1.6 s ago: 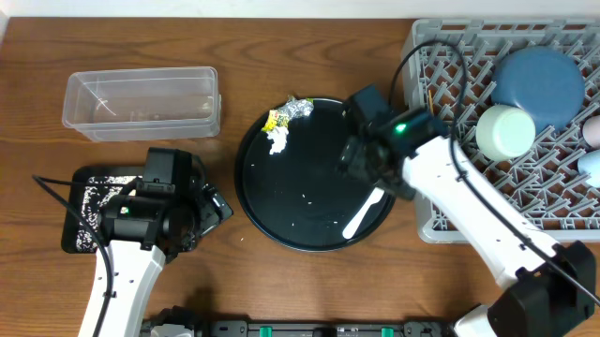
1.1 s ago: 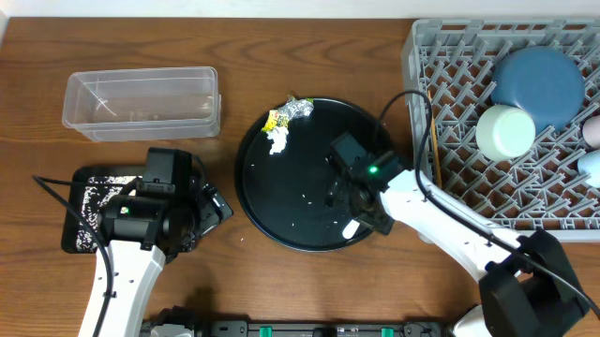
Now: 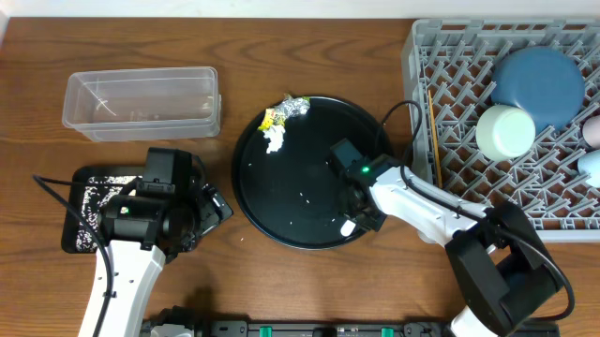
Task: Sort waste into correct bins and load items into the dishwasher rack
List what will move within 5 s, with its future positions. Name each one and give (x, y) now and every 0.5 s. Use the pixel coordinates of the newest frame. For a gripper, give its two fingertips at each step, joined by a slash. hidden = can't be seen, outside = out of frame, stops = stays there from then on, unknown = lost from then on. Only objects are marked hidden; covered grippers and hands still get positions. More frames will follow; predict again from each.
white plastic knife: (364, 207) (364, 194) (370, 176) (403, 138) (435, 99) (431, 111) (429, 116) stops
left gripper: (174, 161)/(202, 182) (174, 161)/(202, 182) (174, 161)/(202, 182) (174, 161)/(202, 182) (174, 161)/(202, 182) (174, 161)/(202, 182) (174, 161)/(202, 182) (174, 161)/(202, 182) (174, 161)/(202, 182) (174, 161)/(202, 182) (182, 154)/(214, 170)
right gripper: (352, 202)/(367, 213) (356, 191)/(367, 198) (366, 174)/(373, 179) (398, 139)/(406, 141) (431, 103)/(439, 103) (426, 104)/(444, 107) (442, 120)/(466, 129) (474, 147)/(499, 164) (505, 173)/(532, 199) (511, 178)/(539, 206) (511, 178)/(539, 206)

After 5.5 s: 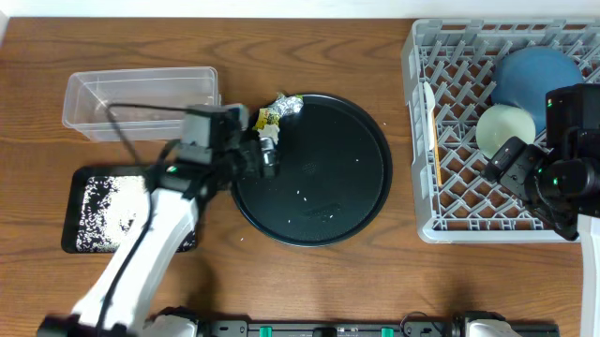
left gripper: (223, 142)/(260, 148) (242, 139)/(274, 141) (251, 136)/(280, 136) (252, 133)/(281, 133) (254, 133)/(280, 133) (256, 134)/(278, 134) (261, 130)/(269, 130) (259, 134)/(273, 134) (259, 135)/(274, 135) (259, 136)/(275, 136) (263, 138)/(270, 138)

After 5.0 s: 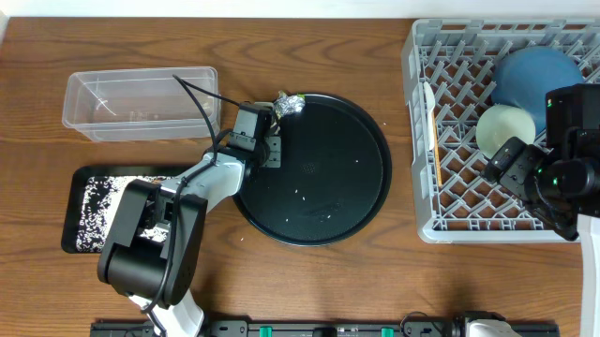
left gripper: (263, 138)/(270, 138) (263, 138)/(270, 138) (228, 121)/(235, 121) (192, 104)/(200, 104) (157, 102)/(176, 96) (144, 103)/(177, 92) (188, 103)/(224, 101) (262, 120)/(292, 129) (262, 121)/(287, 130) stops

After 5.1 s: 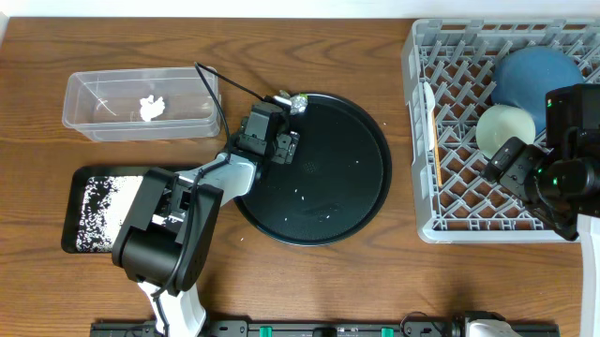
left gripper: (265, 122)/(285, 128) (271, 122)/(279, 125) (265, 118)/(283, 124) (260, 116)/(287, 123) (263, 119)/(289, 125) (269, 122)/(286, 125) (272, 119)/(279, 121) (268, 113)/(276, 115) (259, 119)/(288, 123) (257, 127)/(285, 123) (261, 133)/(282, 117)

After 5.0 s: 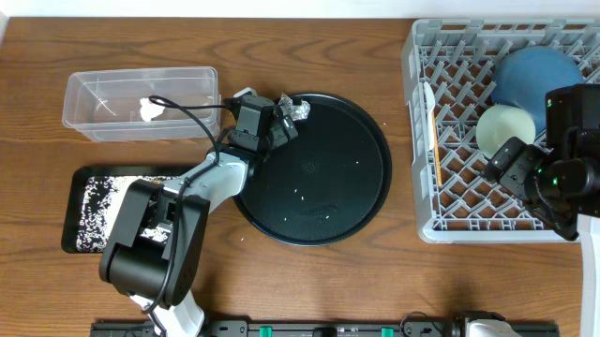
yellow and silver foil wrapper: (286, 116) (286, 116) (291, 112) (292, 112) (300, 108) (302, 108) (306, 111) (283, 90) (217, 67) (173, 80) (163, 107)
left gripper: (261, 133)/(282, 117) (262, 133)/(283, 117) (265, 130)/(284, 115) (269, 127)/(283, 116) (277, 122)/(282, 117) (277, 120)/(282, 116) (277, 113)/(283, 109) (250, 90)/(256, 85) (183, 70)/(189, 65) (140, 80)/(150, 73) (121, 91)/(143, 76)

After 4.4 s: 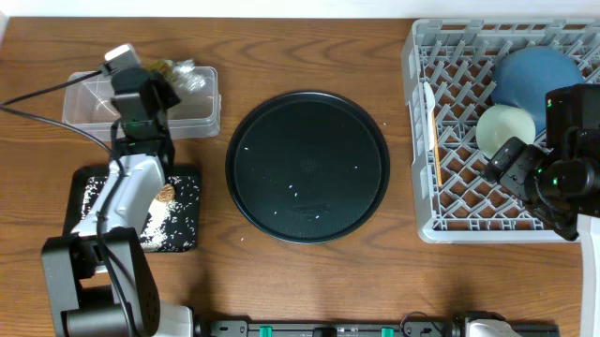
yellow and silver foil wrapper: (175, 75) (165, 101) (157, 123) stops
left gripper: (144, 78)/(151, 72) (125, 89)/(145, 76) (114, 107)/(145, 92) (136, 158)/(170, 159) (145, 195)/(180, 199) (148, 206)/(182, 211) (160, 203)/(206, 212) (159, 200)/(219, 203) (156, 195)/(211, 189) stops

